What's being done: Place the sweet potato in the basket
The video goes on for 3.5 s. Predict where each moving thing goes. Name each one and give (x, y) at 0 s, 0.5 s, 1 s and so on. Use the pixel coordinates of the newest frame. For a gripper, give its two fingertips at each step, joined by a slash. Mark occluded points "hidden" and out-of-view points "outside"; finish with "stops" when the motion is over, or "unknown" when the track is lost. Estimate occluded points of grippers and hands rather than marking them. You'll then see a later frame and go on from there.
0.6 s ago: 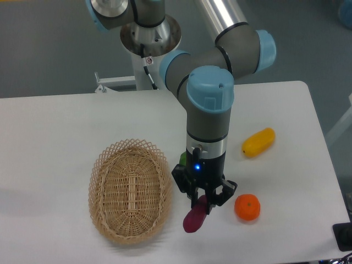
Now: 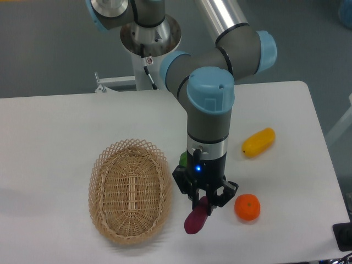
purple sweet potato: (197, 216) (169, 208) (141, 200) (141, 195) (140, 194) (135, 188) stops
gripper: (208, 212)/(198, 208) (179, 210)/(169, 207) (151, 195)/(144, 190) (147, 193)/(140, 188) (147, 194)/(137, 187) (156, 199)/(131, 185) (211, 184)/(178, 178) (267, 142)/(234, 130)

